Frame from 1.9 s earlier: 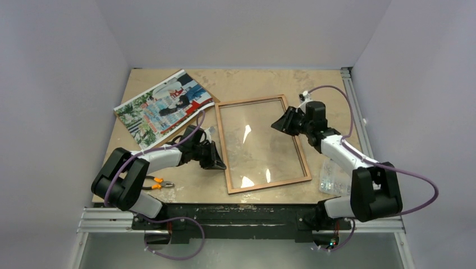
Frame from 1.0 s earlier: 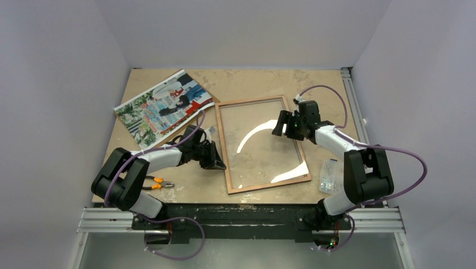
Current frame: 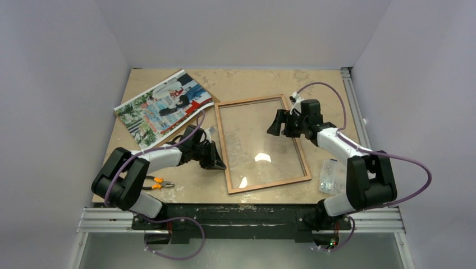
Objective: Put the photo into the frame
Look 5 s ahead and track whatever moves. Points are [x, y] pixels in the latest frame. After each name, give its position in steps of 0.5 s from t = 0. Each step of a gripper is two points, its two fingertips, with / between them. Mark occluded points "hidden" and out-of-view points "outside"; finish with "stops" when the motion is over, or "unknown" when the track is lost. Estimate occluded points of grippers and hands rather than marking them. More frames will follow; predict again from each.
robot's right gripper: [268, 131]/[280, 132] [272, 132]/[286, 133] [278, 135]/[294, 136] [277, 137]/[294, 138] [276, 139]/[294, 139] [273, 130]/[290, 131] [270, 129]/[282, 132] [272, 132]/[280, 135] [271, 124]/[280, 128] [274, 127]/[274, 127] [273, 123]/[273, 123]

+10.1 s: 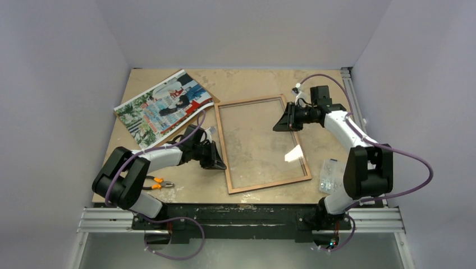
robot's left gripper: [225, 169]/[225, 168] [225, 169]/[225, 168] [225, 169]/[225, 168] [225, 169]/[225, 168] [225, 169]/[225, 168] [225, 169]/[225, 168] [225, 168]/[225, 168] [222, 167]/[232, 164] [226, 156]/[235, 151] [229, 152]/[239, 148] [204, 135]/[218, 130]
robot's right gripper: [273, 129]/[274, 129] [275, 132]/[277, 133] [274, 136]/[278, 137] [271, 137]/[282, 139] [272, 141]/[286, 143] [280, 141]/[295, 142] [283, 137]/[300, 138] [287, 140]/[304, 145] [285, 141]/[301, 146] [289, 143]/[305, 148] [290, 132]/[307, 137]

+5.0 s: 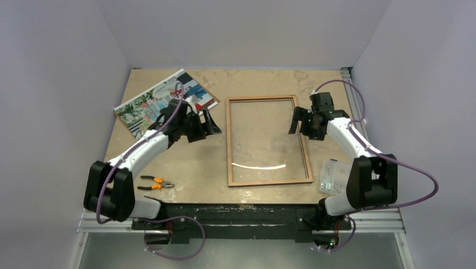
colorful photo print: [166, 108] [166, 108] [166, 108] [166, 108] [166, 107] [167, 107] [173, 106] [187, 108] [195, 117] stops
wooden picture frame: [266, 140] [266, 140] [266, 140] [266, 140] [266, 140] [266, 140] [269, 143] [273, 148] stops
clear glazing sheet: [266, 140] [266, 140] [266, 140] [266, 140] [266, 140] [266, 140] [269, 143] [273, 148] stops
brown backing board: [168, 110] [168, 110] [168, 110] [168, 110] [168, 110] [169, 109] [175, 108] [188, 111] [195, 119] stops
robot's left gripper: [206, 137]/[220, 132] [164, 123]/[180, 116] [145, 129]/[163, 119] [136, 141]/[149, 129] [134, 143]/[147, 129] [141, 143]/[153, 131] [147, 140]/[159, 128] [166, 145]/[178, 136] [189, 155]/[200, 148] [187, 153]/[201, 146] [179, 147]/[189, 138]
robot's right gripper: [290, 132]/[307, 137] [253, 114]/[270, 115] [215, 99]/[229, 100] [208, 89]/[221, 93] [206, 90]/[219, 95] [205, 95]/[220, 97] [208, 96]/[223, 98] [223, 95]/[237, 98] [220, 101]/[235, 103] [218, 104]/[234, 106] [196, 124]/[211, 125]

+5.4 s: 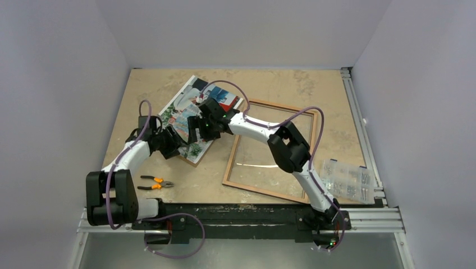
robot's left gripper: [181, 152]/[188, 146] [180, 149]/[185, 146] [192, 156]/[193, 155] [206, 159]/[207, 158] [210, 152]/[211, 152] [195, 155]/[196, 154] stops
robot's right gripper: [189, 143]/[204, 140] [207, 158]/[221, 153] [209, 161]/[220, 162] [212, 154]/[222, 157] [213, 150]/[222, 153] [211, 154]/[217, 157] [209, 162]/[215, 164] [208, 156]/[214, 159] [212, 155]/[218, 158] stops

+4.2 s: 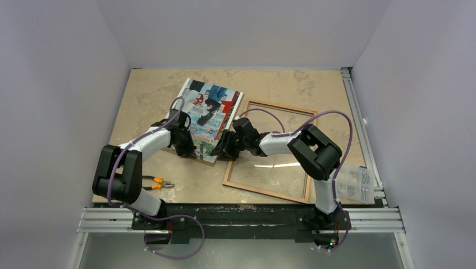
colorful photo print: [202, 119] [202, 119] [202, 119] [202, 119] [202, 118] [202, 117] [203, 116] [205, 114] [207, 118] [210, 122] [212, 125]
robot's left gripper: [196, 157]/[196, 157] [196, 157]/[196, 157] [196, 157]/[196, 157] [196, 156]/[196, 156] [197, 156]/[197, 156] [204, 156]/[204, 156] [207, 155]/[207, 155] [205, 148]/[215, 145] [211, 143]/[220, 140] [214, 150]/[221, 147] [215, 151]/[222, 149]
robot's right gripper: [212, 154]/[217, 158] [212, 154]/[217, 157] [212, 154]/[217, 158] [211, 154]/[216, 158] [208, 161]/[213, 164] [214, 155]/[218, 158] [220, 157]/[220, 157] [223, 146]/[223, 146] [246, 153]/[246, 153] [250, 147]/[259, 153] [237, 144]/[240, 146]

